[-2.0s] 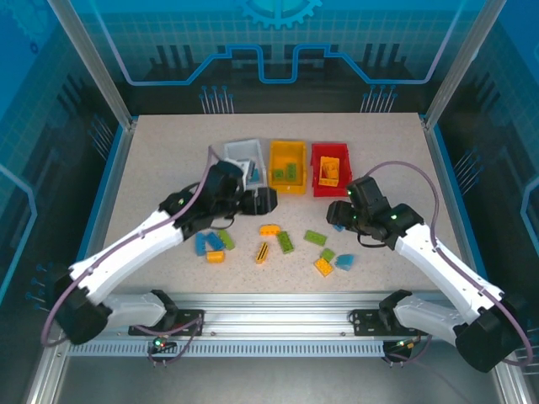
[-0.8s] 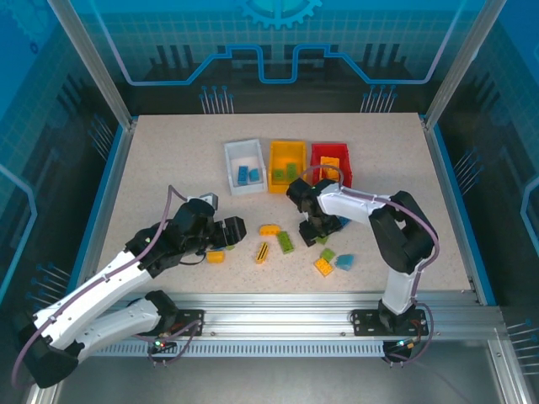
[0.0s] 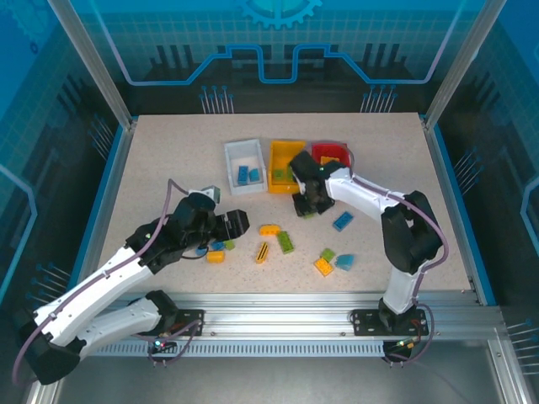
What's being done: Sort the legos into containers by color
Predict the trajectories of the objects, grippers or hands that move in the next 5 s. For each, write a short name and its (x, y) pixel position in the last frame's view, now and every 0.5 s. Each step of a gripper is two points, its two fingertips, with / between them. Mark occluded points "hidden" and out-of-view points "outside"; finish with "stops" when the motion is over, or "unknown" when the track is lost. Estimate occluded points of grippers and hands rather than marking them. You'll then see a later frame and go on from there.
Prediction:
flat green lego brick: (307, 211) (286, 170) stops
blue lego brick: (200, 244) (200, 244) (200, 244) (200, 244) (200, 244) hidden hidden hidden (249, 164) stops
robot's left gripper: (223, 225)/(245, 220) (237, 206)/(259, 201) (239, 214)/(262, 213) (197, 231)/(222, 222) (186, 252)/(206, 243) (190, 252)/(204, 245) (195, 246)/(198, 245) (229, 171)/(234, 169) (247, 162)/(255, 160) (239, 163)/(256, 158) (251, 228)/(270, 228)
robot's right gripper: (303, 212)/(310, 210) (279, 165)/(289, 166) (279, 156)/(294, 157) (264, 229)/(279, 220) (250, 244)/(264, 234) (248, 243)/(263, 233) (249, 242)/(263, 232) (288, 202)/(305, 200) (286, 195)/(302, 195) (297, 211)/(315, 211) (312, 271)/(335, 265)

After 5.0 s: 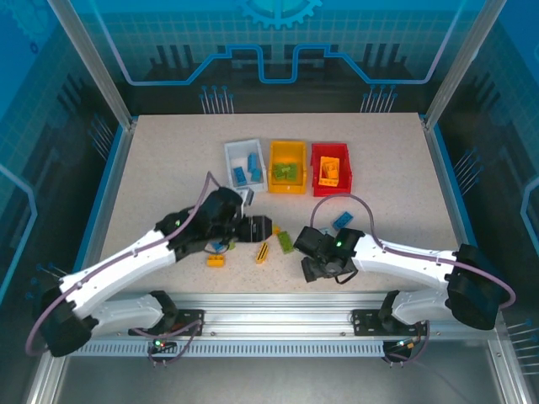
robot's left gripper: (251, 227)/(270, 227) (245, 241)/(262, 240) (246, 241)/(263, 240) (257, 230)/(275, 229) (277, 210)/(296, 211) (279, 210)/(301, 213) (326, 212)/(348, 226) (331, 216)/(347, 229) (315, 215)/(323, 219) (238, 162)/(247, 160) (236, 167)/(251, 162)
robot's right gripper: (312, 271)/(335, 265) (314, 272)/(334, 266) (317, 272)/(327, 269) (318, 199)/(327, 199) (320, 159)/(331, 161) (327, 155)/(344, 157) (368, 204)/(390, 210) (375, 213)/(396, 221) (360, 213)/(379, 219) (297, 216)/(316, 212) (280, 214)/(299, 209)

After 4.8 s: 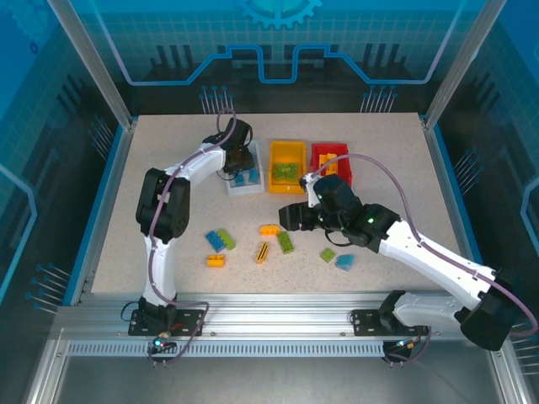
flat green lego brick: (286, 242) hidden (286, 242) hidden hidden (286, 163) (287, 161) stops
robot's left gripper: (238, 167)/(247, 165) (235, 163)/(252, 157) (230, 192)/(250, 187) (225, 227)/(241, 222) (235, 209)/(251, 202) (241, 202)/(257, 195) (240, 206)/(258, 200) (223, 218)/(244, 215) (190, 241)/(212, 229) (199, 241)/(217, 229) (210, 240)/(216, 236)
robot's right gripper: (282, 213)/(300, 209) (284, 219)/(303, 214) (282, 254)/(301, 246) (284, 248)/(291, 244) (286, 176)/(294, 175) (280, 165)/(289, 165) (279, 159)/(294, 160) (294, 179)/(311, 176) (271, 252)/(286, 242) (266, 254)/(281, 244) (265, 253)/(280, 244)

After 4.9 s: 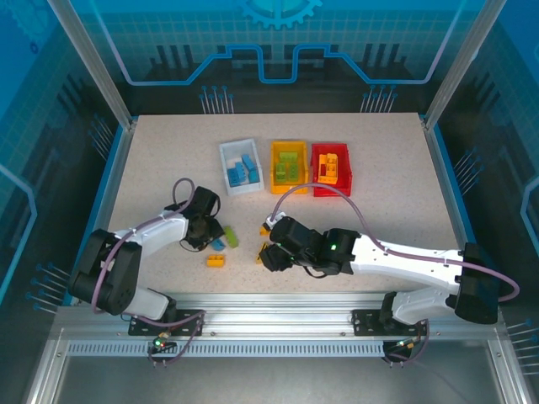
blue lego brick: (215, 241) hidden hidden (244, 164) stops
rounded orange lego brick: (269, 230) (269, 230) (269, 230) (269, 230) (269, 230) (269, 230) hidden (323, 158) stops
robot's left gripper: (207, 241)/(217, 235) (214, 206)/(219, 203) (237, 156)/(242, 154) (230, 158)/(243, 155) (221, 180)/(238, 174) (210, 218)/(225, 211) (234, 222)/(248, 216) (266, 218)/(281, 215) (282, 224)/(302, 227) (331, 253)/(335, 278) (347, 252)/(344, 279)
robot's right gripper: (265, 253)/(280, 244) (272, 243)/(287, 236) (291, 207)/(306, 206) (281, 225)/(299, 218) (272, 237)/(288, 221) (265, 230)/(272, 222) (301, 196)/(307, 194) (326, 158)/(333, 158) (326, 155)/(342, 156) (362, 183)/(383, 186) (371, 202)/(392, 206)

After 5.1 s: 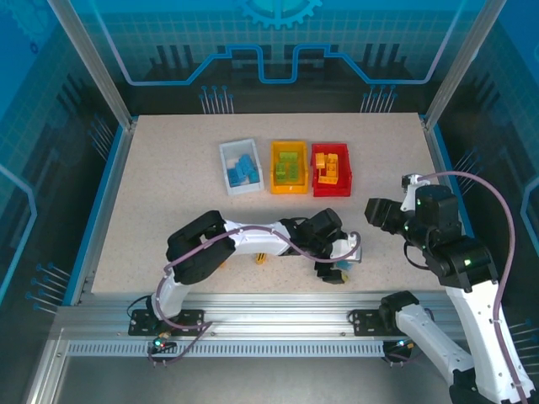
curved light blue lego brick: (344, 262) hidden hidden hidden hidden (236, 160) hidden hidden (235, 160) stops
robot's left gripper: (348, 252)/(345, 278) (351, 257)/(350, 268) (348, 240)/(348, 246) (270, 160)/(275, 164) (236, 148)/(242, 150) (228, 143)/(247, 149) (242, 156)/(265, 162) (256, 228)/(272, 238) (255, 228)/(271, 238) (231, 220)/(251, 224) (224, 226)/(245, 229)
robot's right gripper: (371, 203)/(392, 206) (369, 207)/(389, 211) (365, 207)/(385, 210) (330, 206)/(348, 205) (294, 210)/(312, 205) (294, 211)/(313, 207) (315, 234)/(334, 235) (319, 252)/(339, 262) (325, 256)/(332, 260) (286, 184)/(294, 186) (279, 165)/(294, 167)

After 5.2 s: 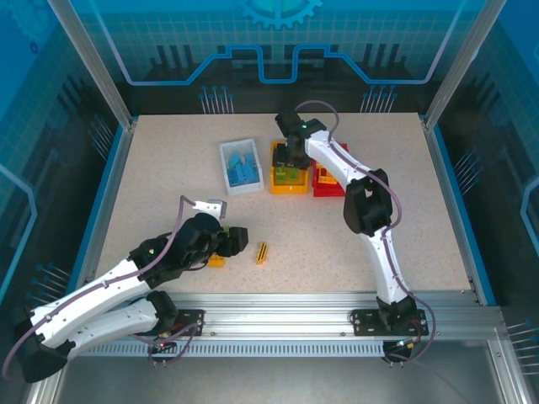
orange lego brick with black stripes: (262, 252) (262, 252) (262, 252) hidden hidden hidden (329, 167) stops
robot's left gripper: (223, 230)/(244, 232) (201, 233)/(223, 232) (188, 243)/(209, 241) (202, 246)/(227, 247) (238, 226)/(264, 231) (250, 213)/(277, 220) (236, 218)/(263, 222) (210, 237)/(231, 230) (222, 240)/(238, 235) (228, 236)/(235, 234) (260, 182)/(266, 181)
robot's right gripper: (278, 164)/(294, 166) (258, 214)/(279, 209) (254, 258)/(274, 256) (263, 251)/(269, 251) (323, 181)/(330, 182) (337, 166)/(344, 167) (326, 159)/(342, 160) (283, 205)/(302, 199) (266, 253)/(281, 243) (263, 254)/(279, 245) (302, 228)/(319, 225)

